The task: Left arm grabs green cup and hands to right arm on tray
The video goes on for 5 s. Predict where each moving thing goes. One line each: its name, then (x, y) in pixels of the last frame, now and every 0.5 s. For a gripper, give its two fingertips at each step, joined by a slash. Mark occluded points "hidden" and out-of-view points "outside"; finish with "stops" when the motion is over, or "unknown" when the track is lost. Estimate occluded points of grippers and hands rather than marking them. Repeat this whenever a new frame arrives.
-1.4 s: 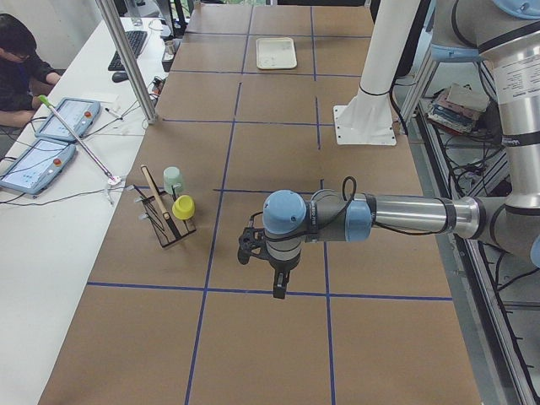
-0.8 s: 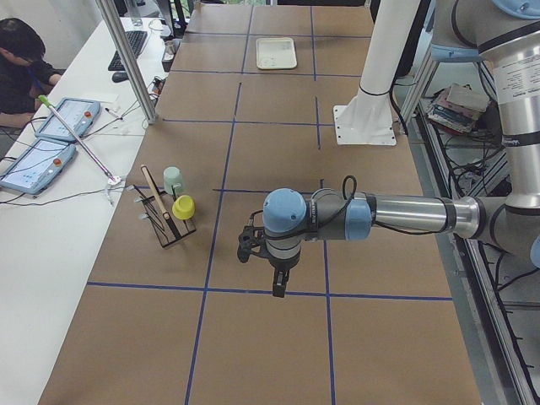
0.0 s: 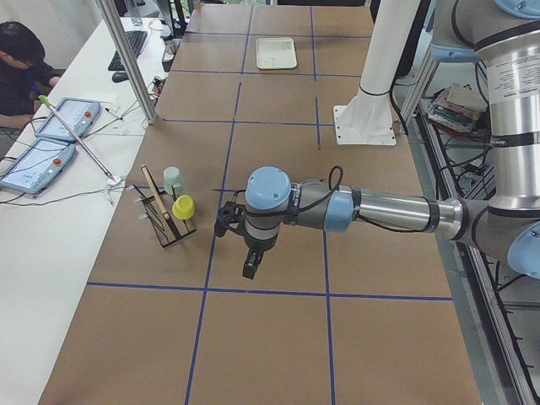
pale green cup: (174, 180) (174, 180) (174, 180) (174, 180) (174, 180) (174, 180) (174, 180) (171, 175) (165, 167) (180, 147) (203, 134)
robot's left gripper: (251, 273)/(262, 245) (227, 249)/(239, 223) (205, 201)/(216, 178) (178, 169)/(187, 150) (162, 174)/(171, 157) (169, 180)/(177, 164) (170, 186)/(177, 170) (169, 183)/(174, 171) (160, 171)/(166, 159) (177, 145)/(182, 133) (201, 143)/(202, 130)

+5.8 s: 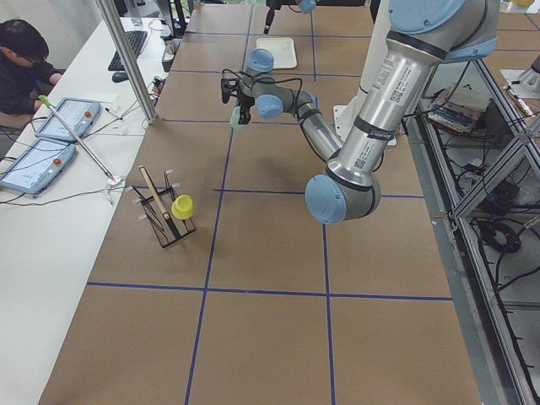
pale green cup: (240, 118) hidden hidden hidden hidden (293, 70) (295, 68) (297, 66) (296, 66) (292, 68) (283, 70)
robot's left gripper: (241, 123)/(240, 110) (267, 104)/(264, 89) (287, 89)/(284, 74) (291, 83)/(289, 69) (291, 83)/(289, 69) (292, 81)/(290, 67) (296, 78)/(293, 64) (296, 77)/(293, 63) (296, 77)/(293, 63) (285, 81)/(280, 61) (252, 100)/(246, 79)
robot's right gripper: (265, 36)/(265, 36) (275, 44)/(275, 50) (285, 43)/(283, 56) (293, 48)/(291, 66) (294, 47)/(292, 66) (293, 47)/(291, 67) (293, 48)/(291, 68) (292, 54)/(291, 66) (292, 59)/(291, 63) (291, 61)/(291, 62) (281, 69)/(281, 70)

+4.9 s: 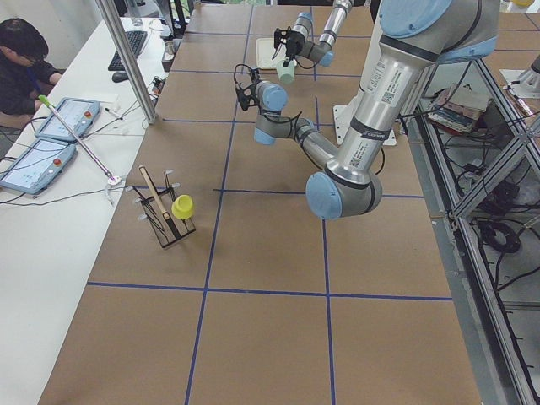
pale green cup: (286, 72) (267, 64) (257, 51) (264, 29) (267, 24) (271, 22) (272, 33) (273, 43) (273, 45) stops
robot's left gripper: (258, 95)/(251, 74) (231, 129)/(227, 108) (216, 164)/(219, 143) (228, 213)/(238, 192) (257, 273)/(267, 246) (278, 291)/(283, 260) stops
robot's right gripper: (284, 67)/(284, 68) (258, 70)/(258, 70) (254, 56)/(254, 56) (264, 34)/(264, 33) (270, 28)/(270, 28) (270, 29)/(270, 29) (271, 42)/(271, 41) (272, 49)/(273, 49) (274, 52)/(275, 48) (275, 32)/(274, 23) (278, 8)/(275, 0)

